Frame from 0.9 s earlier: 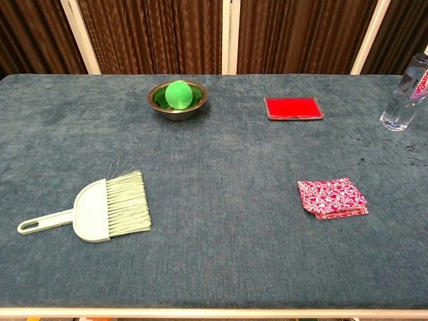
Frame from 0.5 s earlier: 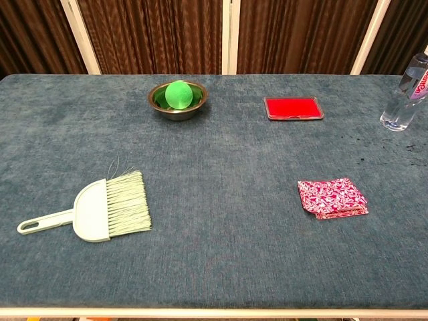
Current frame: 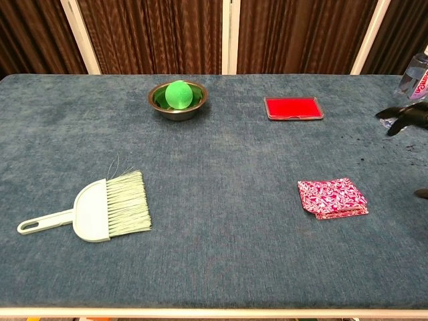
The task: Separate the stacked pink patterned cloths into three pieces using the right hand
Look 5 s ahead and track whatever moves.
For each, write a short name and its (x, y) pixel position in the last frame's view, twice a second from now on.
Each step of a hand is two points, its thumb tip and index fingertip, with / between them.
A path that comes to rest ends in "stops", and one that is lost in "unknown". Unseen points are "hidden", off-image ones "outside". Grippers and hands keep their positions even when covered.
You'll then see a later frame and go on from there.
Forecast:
pink patterned cloth: (332, 195) (332, 195) (332, 195) (331, 194) (330, 191) (334, 179) (340, 140) (328, 142) (325, 148) stops
right robot hand: (415, 193)/(389, 134) (350, 216)/(313, 158) (338, 213)/(311, 171) (332, 212)/(312, 179) (330, 209)/(311, 177) (335, 199)/(317, 165) (339, 158)/(323, 127) (329, 157)/(313, 130) (328, 162)/(306, 130) (328, 159)/(301, 122) (348, 199)/(318, 162)

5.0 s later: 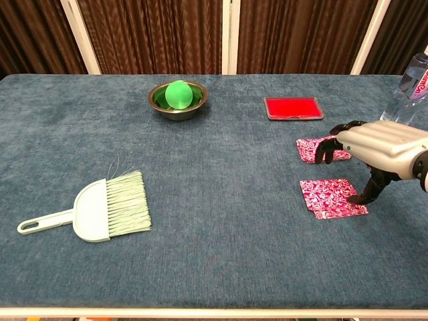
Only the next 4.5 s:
pink patterned cloth: (332, 196) (332, 196) (332, 196) (332, 197) (330, 193) (348, 177) (384, 182) (405, 185) (401, 187) (399, 187)
right robot hand: (348, 199)/(318, 162) (344, 210)/(312, 174) (340, 211)/(313, 179) (339, 213)/(314, 183) (338, 208)/(314, 178) (358, 192)/(335, 160) (396, 196)/(375, 164) (416, 200)/(394, 167) (413, 197)/(385, 153) (416, 189)/(381, 130)

